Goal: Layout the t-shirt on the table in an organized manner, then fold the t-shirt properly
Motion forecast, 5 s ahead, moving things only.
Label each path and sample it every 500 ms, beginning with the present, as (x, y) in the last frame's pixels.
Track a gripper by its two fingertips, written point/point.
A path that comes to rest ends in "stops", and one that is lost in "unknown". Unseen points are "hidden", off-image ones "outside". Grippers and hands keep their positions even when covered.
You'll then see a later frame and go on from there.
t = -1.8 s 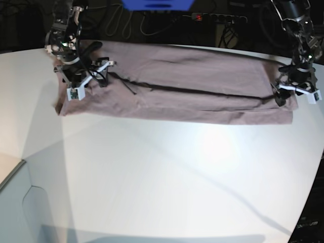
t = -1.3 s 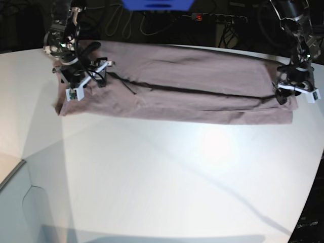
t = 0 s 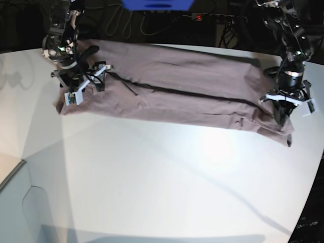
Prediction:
mauve t-shirt: (171, 86) (163, 85) (154, 84) (148, 84) stops
robot's left gripper: (282, 119)/(280, 120) (235, 113)/(233, 114) (192, 106)/(190, 106) (182, 94)/(179, 94) (181, 98)/(179, 98) (181, 100)/(178, 99) (180, 99)/(176, 98) (165, 97)/(154, 95) (209, 98)/(198, 95) (173, 75)/(163, 71) (218, 92)/(206, 89)
robot's right gripper: (102, 89)/(85, 89) (103, 89)/(86, 90) (105, 92)/(88, 93) (105, 92)/(88, 93) (105, 90)/(88, 92) (105, 91)/(88, 92) (105, 93)/(88, 94) (103, 94)/(86, 95) (102, 97)/(86, 98) stops

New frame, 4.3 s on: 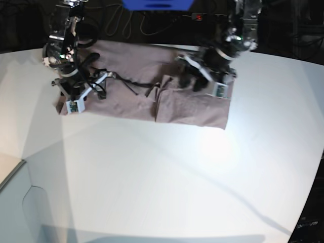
robot's left gripper: (193, 87)/(182, 84) (181, 80)/(170, 74) (230, 75)/(220, 75) (229, 67)/(219, 66) (229, 89)/(219, 88) (224, 74)/(215, 74) (224, 74)/(215, 74) (225, 74)/(216, 73) (226, 81)/(216, 80) (227, 87)/(217, 86) (229, 92)/(219, 91)
robot's right gripper: (103, 97)/(86, 98) (102, 97)/(85, 98) (102, 97)/(85, 98) (102, 97)/(86, 98) (102, 97)/(86, 98) (102, 98)/(86, 99) (102, 100)/(85, 101) (93, 110)/(74, 111) (80, 92)/(62, 90) (80, 85)/(63, 84) (75, 87)/(69, 86)

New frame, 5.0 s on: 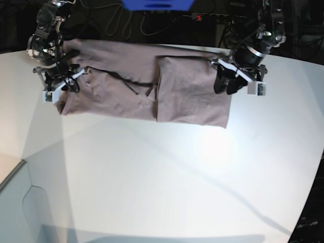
mauve t-shirt: (146, 84) (146, 84) (146, 85) (146, 85) (146, 85) (146, 86) (147, 86) (147, 87) (161, 88) (176, 89) (187, 89)
robot's left gripper: (229, 92)/(219, 91) (250, 97)/(240, 97) (253, 87)/(243, 88) (257, 86)/(247, 87) (257, 84)/(247, 85) (257, 84)/(247, 85) (257, 84)/(247, 85) (253, 90)/(244, 92) (252, 92)/(243, 94) (249, 92)/(240, 93) (249, 91)/(240, 92)
robot's right gripper: (75, 87)/(69, 86) (78, 89)/(76, 89) (74, 99)/(72, 99) (76, 99)/(61, 98) (82, 92)/(65, 91) (84, 91)/(68, 89) (79, 93)/(78, 93) (75, 102)/(73, 102) (94, 108)/(92, 109) (161, 108)/(159, 109) (204, 109)/(202, 111)

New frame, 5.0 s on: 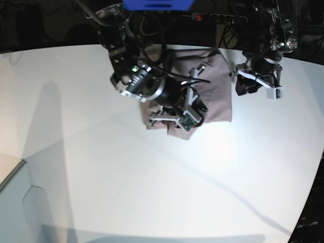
mauve t-shirt: (187, 89) (191, 90) (196, 89) (196, 89) (195, 89) (195, 88) (195, 88) (195, 88) (193, 89) (180, 94) (161, 99)
robot's left gripper: (249, 91)/(240, 92) (249, 90)/(240, 91) (249, 87)/(240, 89) (256, 89)/(247, 91) (275, 93)/(266, 96) (288, 95)/(279, 98) (286, 103)/(265, 109) (248, 81)/(230, 87) (237, 90)/(220, 96) (208, 105)/(205, 106) (175, 125)/(173, 122)
robot's right gripper: (204, 109)/(202, 111) (215, 109)/(214, 111) (222, 104)/(219, 108) (217, 108)/(205, 120) (175, 104)/(162, 112) (219, 58)/(210, 71) (197, 69)/(186, 81) (169, 77)/(156, 87) (157, 84)/(144, 92) (123, 100)/(108, 106) (80, 100)/(66, 102)

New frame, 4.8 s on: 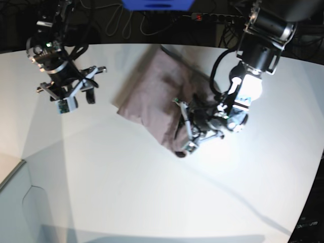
mauve t-shirt: (166, 100) (152, 96) (139, 92) (134, 94) (134, 97) stops
robot's left gripper: (186, 121)/(183, 119) (145, 123)/(143, 120) (133, 120)/(132, 116) (129, 134)/(127, 123) (137, 153)/(132, 137) (139, 160)/(132, 143) (200, 175)/(184, 166) (248, 130)/(232, 126) (246, 104)/(229, 98) (229, 59)/(229, 59) (233, 28)/(233, 28)
robot's right gripper: (93, 101)/(79, 105) (60, 91)/(46, 90) (54, 84)/(41, 82) (54, 84)/(41, 82) (54, 84)/(41, 82) (58, 86)/(44, 85) (96, 96)/(81, 97) (113, 81)/(99, 83) (101, 78)/(86, 80) (71, 49)/(69, 49) (77, 25)/(76, 25)

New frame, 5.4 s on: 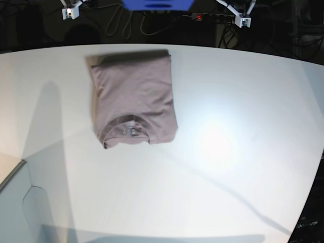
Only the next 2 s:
robot's left gripper: (221, 9)/(221, 9) (216, 9)/(216, 9) (222, 19)/(222, 19) (219, 20)/(219, 20) (216, 20)/(216, 20)
robot's right gripper: (93, 5)/(92, 5) (105, 0)/(104, 0) (99, 0)/outside outside (93, 2)/(92, 2)

